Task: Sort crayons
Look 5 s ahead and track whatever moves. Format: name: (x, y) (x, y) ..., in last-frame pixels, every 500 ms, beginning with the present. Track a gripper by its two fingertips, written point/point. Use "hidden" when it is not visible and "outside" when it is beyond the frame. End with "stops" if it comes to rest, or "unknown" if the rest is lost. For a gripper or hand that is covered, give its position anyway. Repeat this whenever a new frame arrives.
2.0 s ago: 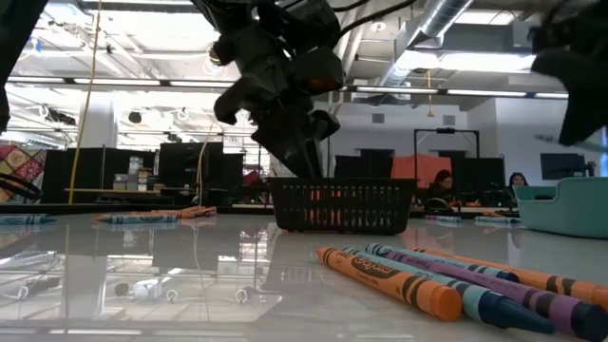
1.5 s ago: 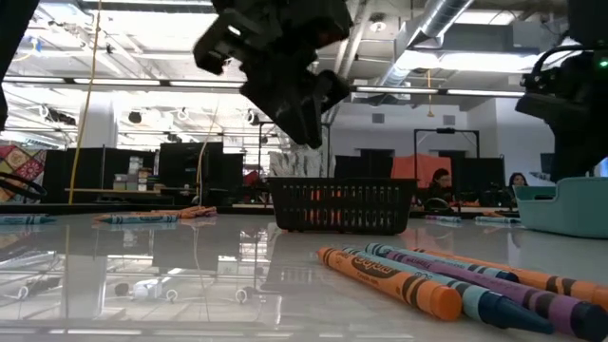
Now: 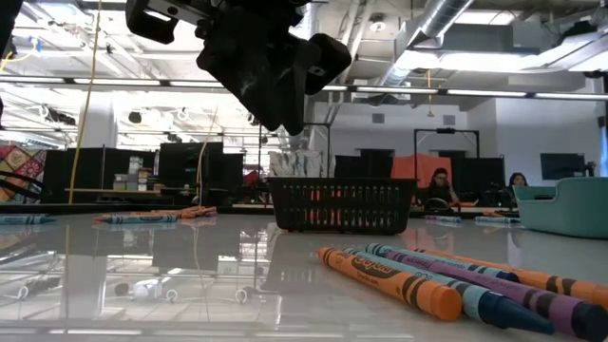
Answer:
orange crayon: hidden hidden hidden hidden hidden (556, 86) (450, 72) (388, 106) (326, 141) (318, 164) (313, 180)
robot's left gripper: (295, 129)/(279, 126) (305, 124)/(289, 121) (303, 125)/(287, 122) (302, 127)/(286, 124) (293, 145)/(280, 146) (287, 81)/(280, 79) (204, 107)/(199, 106) (164, 137)/(160, 136) (146, 150)/(142, 147) (116, 155)/(112, 151) (67, 166)/(62, 165)
robot's right gripper: outside outside outside outside outside (583, 83)/(583, 83) (460, 76)/(460, 76) (374, 102)/(374, 102) (334, 144)/(334, 144) (317, 164)/(317, 164) (315, 180)/(316, 181)

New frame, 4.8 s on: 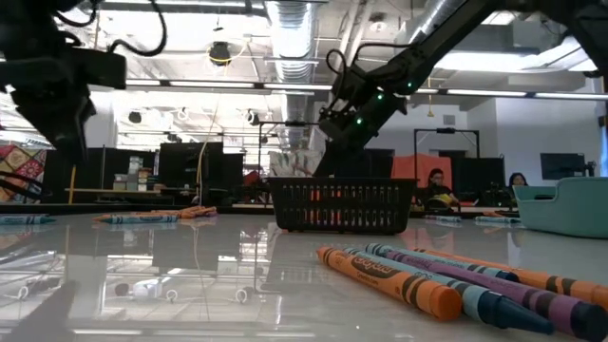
blue crayon: (19, 219) (19, 219) (19, 219) (28, 202) (37, 185) (46, 168) (124, 83) (177, 27) (207, 7) (224, 4) hidden
robot's left gripper: (85, 165)/(82, 164) (15, 176)/(5, 175) outside outside outside (47, 170)/(47, 170) (141, 69)/(141, 69) (189, 15)/(189, 15) outside outside outside
robot's right gripper: (316, 175)/(316, 175) (314, 180)/(317, 181) (311, 173)/(313, 175) (308, 172)/(310, 174) (308, 174)/(311, 176) (307, 147)/(309, 149) (276, 64)/(276, 69) outside/(250, 2) outside stops

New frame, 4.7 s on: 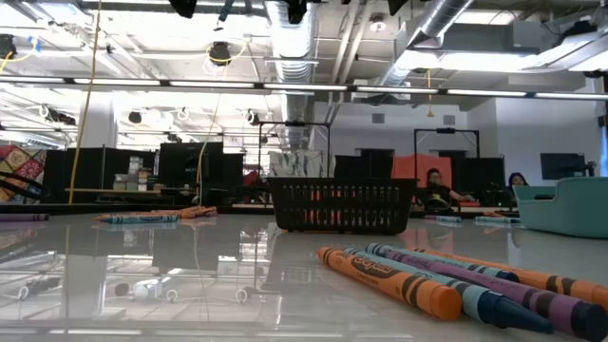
blue crayon: (229, 4) hidden hidden hidden (506, 98) (563, 147) (577, 194) hidden hidden hidden hidden
robot's left gripper: outside outside outside (215, 68)/(209, 63) (203, 97)/(197, 94) (207, 92)/(199, 90) (200, 100)/(190, 97) (174, 136)/(162, 136) (104, 155)/(91, 155) (68, 178)/(61, 182) (64, 198)/(57, 204)
robot's right gripper: outside outside outside (350, 35)/(350, 35) (475, 85)/(475, 85) (526, 140)/(526, 140) (547, 184)/(550, 185) (538, 183)/(551, 186) (482, 155)/(490, 162) (458, 138)/(464, 146) (456, 139)/(461, 147)

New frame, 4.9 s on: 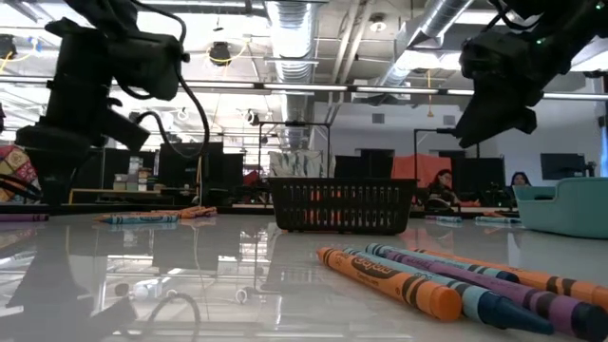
purple crayon: (16, 218) (16, 218) (16, 218) (16, 218) (18, 218) (76, 189) (149, 153) (251, 106) (300, 83) (317, 56) hidden
robot's left gripper: (61, 198)/(54, 204) (50, 206)/(46, 210) (42, 213)/(40, 216) (32, 225)/(30, 227) (40, 223)/(40, 224) (86, 206)/(86, 206) (170, 151)/(170, 151) (283, 76)/(283, 76) (315, 60)/(315, 60) (334, 31)/(334, 31) (363, 111)/(363, 111)
robot's right gripper: (454, 136)/(459, 144) (463, 156)/(467, 162) (461, 156)/(464, 162) (457, 153)/(461, 160) (456, 153)/(460, 159) (456, 153)/(460, 159) (458, 152)/(461, 158) (452, 100)/(453, 112) (451, 84)/(451, 97) (448, 79)/(448, 91) (466, 68)/(463, 83)

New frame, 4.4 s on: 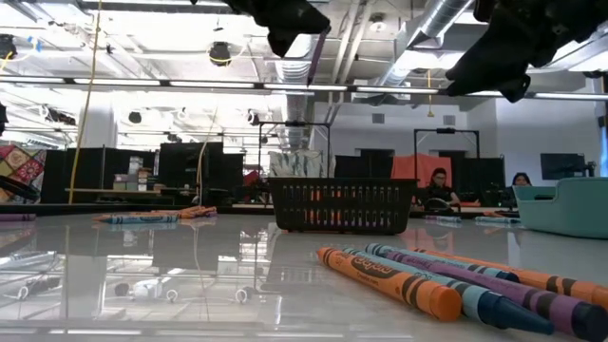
purple crayon: (9, 218) (9, 218) (9, 218) (9, 218) (9, 218) (9, 218) (9, 218) (16, 217) (28, 217) (87, 163) (133, 120)
robot's left gripper: (329, 27)/(329, 27) (360, 98)/(360, 97) (357, 172)/(356, 172) (349, 154)/(345, 150) (164, 134)/(148, 129) (35, 179)/(20, 182) (15, 204)/(4, 209) outside (18, 222)/(18, 222) (110, 160)/(110, 160) (160, 108)/(160, 108)
robot's right gripper: (448, 78)/(447, 90) (462, 71)/(459, 85) (473, 63)/(468, 78) (476, 61)/(471, 76) (482, 67)/(476, 81) (482, 68)/(476, 81) (471, 74)/(467, 86) (483, 68)/(476, 81) stops

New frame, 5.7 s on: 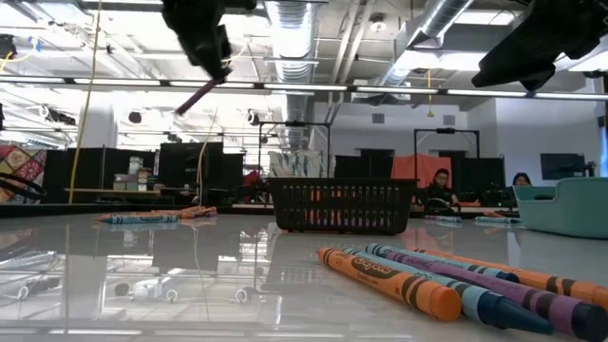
purple crayon: (202, 91) (262, 76) (301, 91) (321, 113) (328, 140) hidden hidden hidden hidden hidden hidden
robot's left gripper: (222, 79)/(222, 79) (284, 36)/(284, 36) (322, 63)/(322, 63) (339, 93)/(339, 93) (340, 123)/(340, 123) (343, 157)/(342, 157) (342, 121)/(333, 117) (160, 45)/(125, 23) outside outside outside

